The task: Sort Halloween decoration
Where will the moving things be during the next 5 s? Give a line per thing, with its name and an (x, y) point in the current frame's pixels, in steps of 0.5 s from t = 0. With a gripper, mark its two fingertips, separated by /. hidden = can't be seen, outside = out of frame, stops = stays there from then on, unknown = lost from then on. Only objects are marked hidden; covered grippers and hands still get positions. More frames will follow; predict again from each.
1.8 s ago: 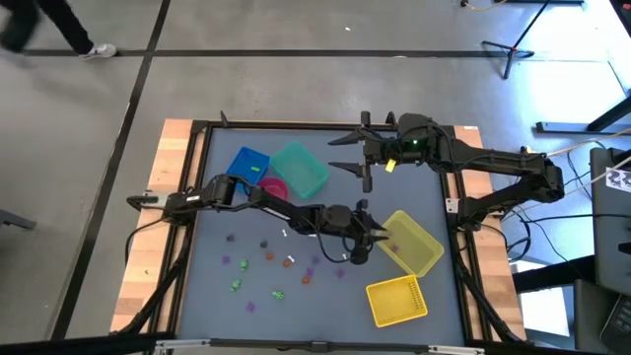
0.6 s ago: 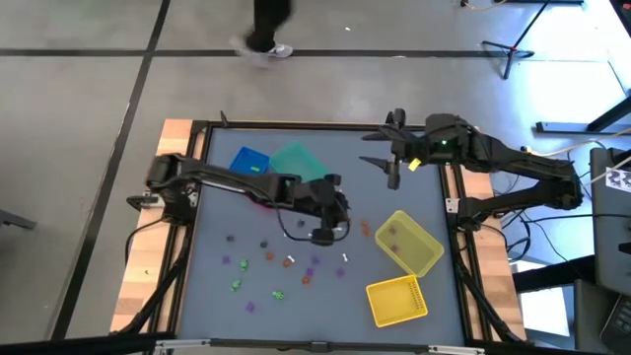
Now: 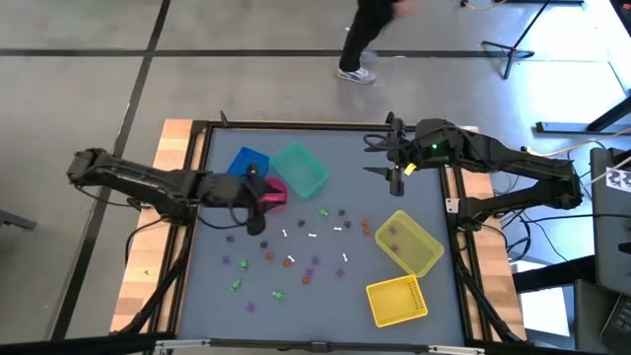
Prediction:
robot's left gripper: (284, 194)/(285, 202) (270, 194)/(271, 202) stops
robot's right gripper: (363, 168)/(364, 151) (352, 186)/(351, 171) (339, 200)/(338, 186) (337, 218)/(335, 205) (338, 214)/(337, 201) (340, 217)/(340, 204) (342, 219)/(341, 206) stops

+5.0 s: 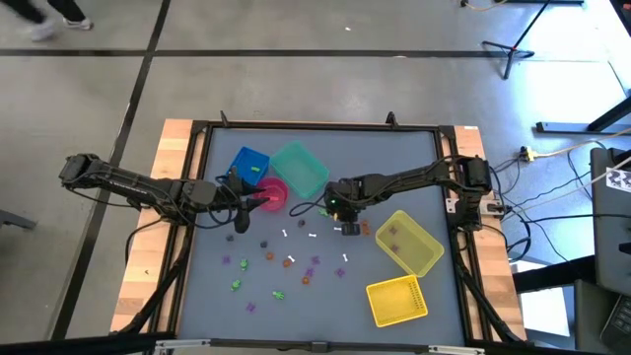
robot's left gripper: (268, 191)/(270, 199) (268, 191)/(270, 199) (268, 191)/(270, 198) (268, 191)/(270, 198) (268, 191)/(270, 198) (268, 191)/(270, 198) (268, 191)/(270, 198) (269, 186)/(271, 194) (255, 175)/(257, 183) (244, 203)/(246, 210) (237, 218)/(238, 226)
robot's right gripper: (341, 216)/(341, 210) (342, 214)/(342, 208) (330, 207)/(329, 201) (311, 192)/(309, 186) (298, 180)/(297, 174) (299, 174)/(299, 168) (300, 178)/(299, 163) (300, 178)/(299, 162) (300, 180)/(299, 164) (305, 182)/(304, 166) (306, 183)/(305, 167)

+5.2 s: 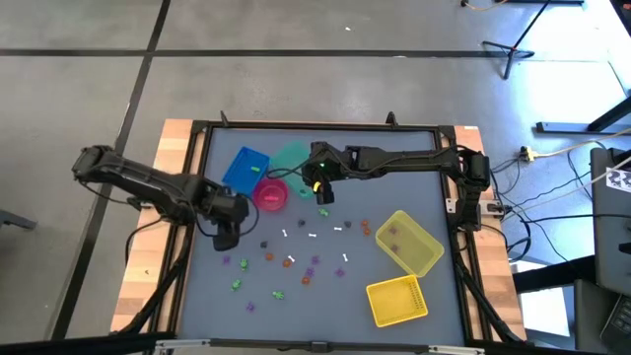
small black decoration: hidden hidden hidden hidden hidden hidden hidden hidden hidden (298, 177) (304, 161)
robot's left gripper: (236, 224)/(237, 231) (232, 233)/(234, 240) (228, 238)/(232, 244) (229, 238)/(232, 245) (230, 238)/(233, 245) (230, 238)/(233, 244) (230, 240)/(232, 244) (247, 240)/(249, 244) (279, 221)/(281, 224) (296, 177)/(298, 181) (304, 156)/(307, 160)
robot's right gripper: (307, 183)/(305, 167) (308, 184)/(306, 168) (308, 184)/(306, 168) (308, 184)/(306, 168) (308, 184)/(306, 168) (308, 184)/(306, 168) (308, 184)/(306, 168) (308, 184)/(306, 168) (316, 180)/(315, 164) (335, 181)/(333, 165) (337, 182)/(335, 166)

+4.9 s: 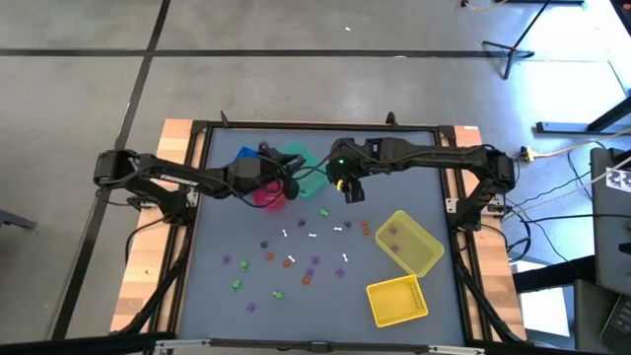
small black decoration: (304, 160) (304, 164) (304, 168) hidden hidden (297, 177) stops
robot's left gripper: (303, 156)/(305, 159) (304, 163)/(307, 166) (304, 162)/(308, 167) (303, 161)/(309, 168) (304, 157)/(309, 165) (290, 157)/(295, 165) (289, 167)/(294, 176) stops
robot's right gripper: (337, 182)/(335, 166) (336, 182)/(334, 166) (336, 182)/(334, 166) (336, 182)/(334, 166) (340, 183)/(338, 167) (352, 195)/(349, 180) (355, 203)/(354, 189) (333, 205)/(334, 192) (321, 216)/(323, 202) (321, 221)/(324, 207) (321, 220)/(323, 210)

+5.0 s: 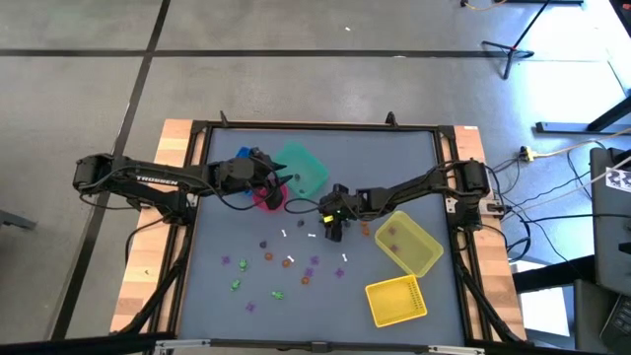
small green decoration: hidden hidden hidden hidden (283, 201) (271, 180) hidden hidden hidden hidden hidden
robot's left gripper: (289, 167)/(293, 177) (289, 167)/(293, 177) (289, 167)/(293, 177) (284, 161)/(289, 170) (274, 152)/(279, 161) (270, 149)/(274, 158) (269, 148)/(274, 157) (269, 147)/(274, 157) (269, 147)/(274, 157) (271, 151)/(275, 161) (273, 164)/(276, 174)
robot's right gripper: (321, 220)/(323, 210) (321, 217)/(322, 213) (320, 219)/(320, 216) (302, 219)/(302, 215) (282, 205)/(282, 200) (270, 175)/(271, 171) (254, 155)/(255, 151) (248, 155)/(249, 151) (247, 157)/(251, 148) (263, 163)/(265, 153) (299, 170)/(300, 160)

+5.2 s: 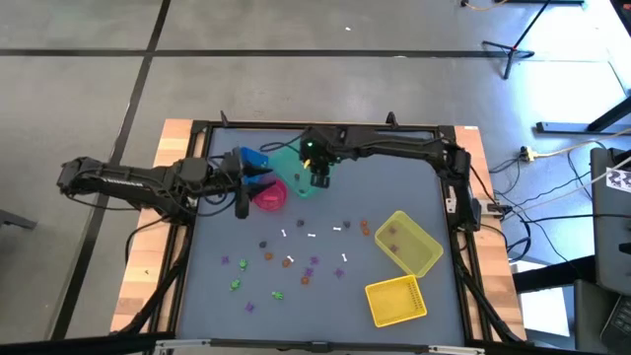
robot's left gripper: (274, 173)/(276, 183) (274, 187)/(274, 198) (281, 221)/(280, 232) (268, 247)/(270, 255) (265, 242)/(267, 252) (265, 240)/(268, 250) (265, 239)/(267, 249) (262, 242)/(265, 251) (263, 244)/(265, 250) (264, 246)/(265, 250) (270, 247)/(272, 251)
robot's right gripper: (312, 167)/(313, 157) (348, 170)/(351, 160) (366, 188)/(369, 179) (365, 210)/(366, 200) stops

